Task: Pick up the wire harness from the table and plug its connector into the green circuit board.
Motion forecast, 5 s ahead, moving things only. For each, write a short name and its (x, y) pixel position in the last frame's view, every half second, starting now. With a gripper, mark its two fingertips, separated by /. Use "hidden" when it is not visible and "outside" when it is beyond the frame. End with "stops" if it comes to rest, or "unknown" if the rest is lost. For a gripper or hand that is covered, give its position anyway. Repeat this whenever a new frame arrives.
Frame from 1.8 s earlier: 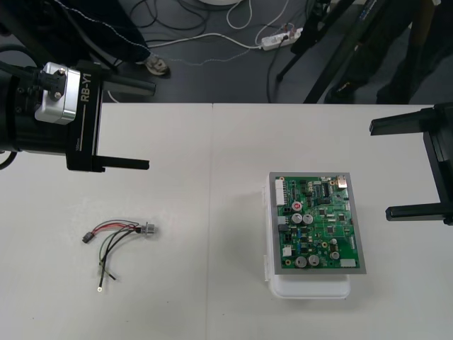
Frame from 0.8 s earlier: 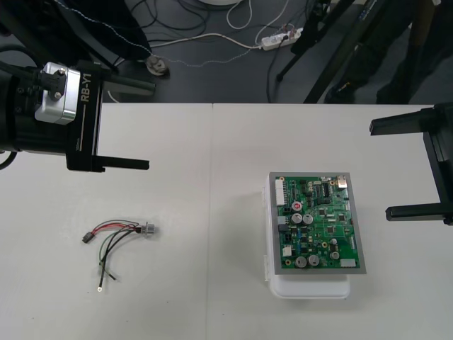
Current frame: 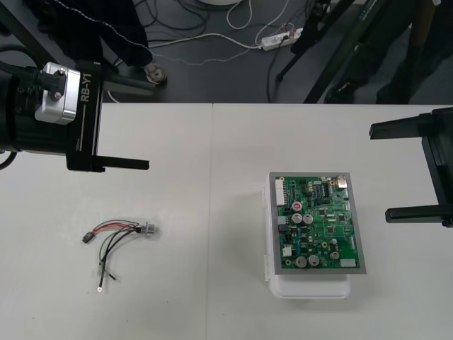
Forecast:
robot's left gripper: (146, 164)/(153, 100) (146, 164)/(153, 100) (146, 164)/(153, 100) (148, 169)/(154, 106) (137, 166)/(145, 106) (116, 192)/(142, 147) (113, 198)/(147, 186) (112, 191)/(144, 206) (110, 186)/(135, 215) (125, 179)/(142, 214) (123, 193)/(131, 231)
robot's right gripper: (384, 207)/(370, 134) (389, 208)/(373, 135) (412, 225)/(390, 155) (433, 231)/(411, 156) (440, 227)/(416, 148) (427, 224)/(407, 143) (418, 225)/(397, 144) (417, 223)/(396, 144) (411, 217)/(396, 143) stops

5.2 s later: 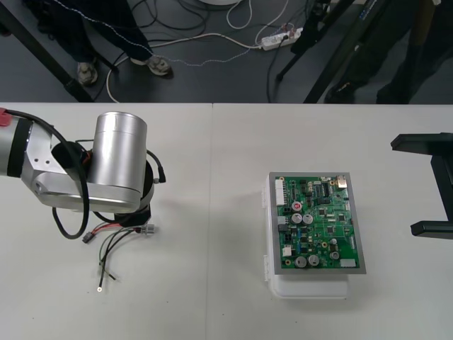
wire harness: (118, 241) (118, 241) (118, 241) (118, 241) (118, 241) (118, 240) (124, 235) (137, 216) (141, 196) (148, 180) (163, 163)
robot's left gripper: (128, 188)/(131, 225) (132, 194)/(135, 229) (132, 206)/(137, 240) (132, 218)/(137, 251) (142, 218)/(147, 249) (142, 222)/(145, 241) (144, 221)/(147, 234) (164, 197)/(169, 209) (154, 161)/(163, 171) (140, 139)/(150, 140) (126, 135)/(131, 120)

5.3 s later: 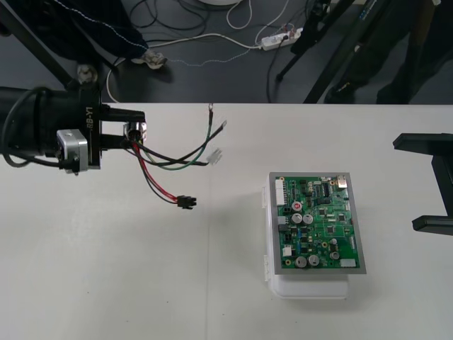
wire harness: (172, 153) (180, 147) (189, 142) (216, 181) (263, 215) (291, 237) (322, 276) (326, 279) (326, 278) (326, 271) (324, 268)
robot's left gripper: (140, 143)/(142, 124) (165, 158)/(163, 137) (165, 188)/(164, 169) (187, 236)/(188, 216) (225, 275)/(227, 254) (248, 303)/(249, 283) outside/(271, 319) outside/(274, 324) outside/(275, 324) outside/(277, 320) (276, 339)/(278, 316)
robot's right gripper: (414, 214)/(397, 142) (414, 214)/(397, 142) (418, 214)/(400, 143) (432, 219)/(407, 147) (426, 214)/(391, 135) (410, 205)/(360, 125) (403, 191)/(356, 117) (410, 204)/(360, 130) (398, 232)/(340, 158) (401, 260)/(339, 175) (406, 261)/(342, 175)

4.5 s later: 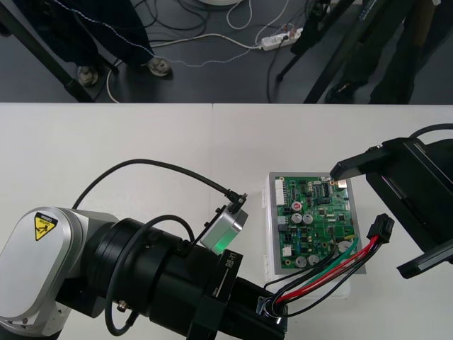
wire harness: (326, 271) (324, 268) (322, 264) (319, 261) (315, 248) (314, 243) (320, 265) (314, 251) (298, 214) (293, 208) (292, 207)
robot's left gripper: outside/(277, 320) (276, 339)/(278, 316) (277, 338)/(278, 316) (277, 339)/(279, 316) outside/(284, 290) (257, 281)/(250, 221) (254, 250)/(243, 182) (295, 260)/(280, 186) (326, 255)/(304, 177) (328, 238)/(311, 175) (320, 222)/(312, 189)
robot's right gripper: (401, 260)/(339, 175) (406, 261)/(342, 175) (376, 220)/(368, 209) (375, 220)/(368, 210) (375, 220)/(368, 210) (376, 226)/(369, 217) (378, 248)/(371, 239) (364, 236)/(359, 226) (345, 205)/(342, 196) (334, 196)/(332, 187) (332, 196)/(330, 187)

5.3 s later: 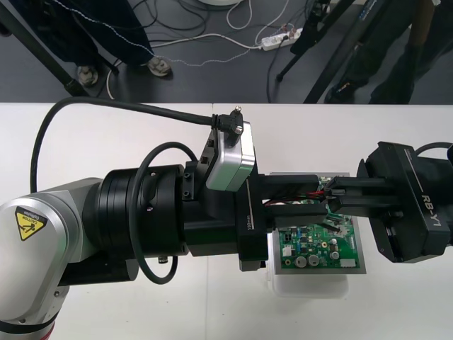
wire harness: (292, 208) (292, 211) (290, 214) (287, 216) (260, 200) (239, 197) (222, 207) (208, 215) (211, 217) (223, 222) (231, 229)
robot's left gripper: (318, 215)/(313, 195) (315, 207)/(315, 204) (315, 210)/(314, 207) (310, 212)/(310, 209) (279, 196)/(279, 193) (234, 173)/(233, 171) (214, 197)/(214, 195) (205, 208)/(205, 206) (208, 211)/(208, 209) (223, 222)/(223, 220) (237, 228)/(237, 227)
robot's right gripper: (332, 196)/(330, 187) (332, 197)/(330, 188) (333, 204)/(329, 186) (349, 242)/(328, 156) (364, 259)/(342, 176) (389, 258)/(368, 189) (394, 253)/(375, 189) (408, 245)/(389, 187) (419, 251)/(401, 200) (407, 258)/(386, 209) (391, 257)/(376, 209)

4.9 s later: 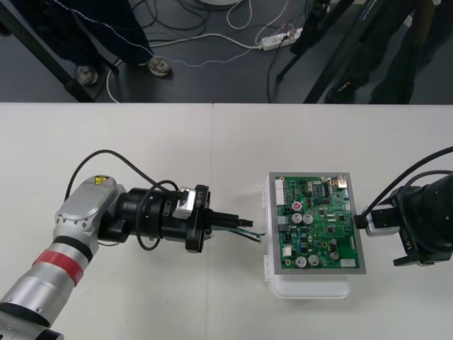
wire harness: (229, 229) (236, 230) (242, 230) (246, 233) stops
robot's left gripper: (233, 228)/(234, 226) (244, 228)/(244, 227) (253, 228)/(253, 226) (259, 232)/(259, 231) (260, 232)/(260, 231) stops
robot's right gripper: (394, 256)/(379, 208) (389, 249)/(376, 204) (378, 239)/(368, 195) (371, 236)/(359, 193) (365, 229)/(355, 186) (364, 229)/(354, 186) (359, 230)/(350, 187) (360, 231)/(350, 188) (362, 233)/(352, 190) (363, 235)/(353, 192) (361, 236)/(352, 193)

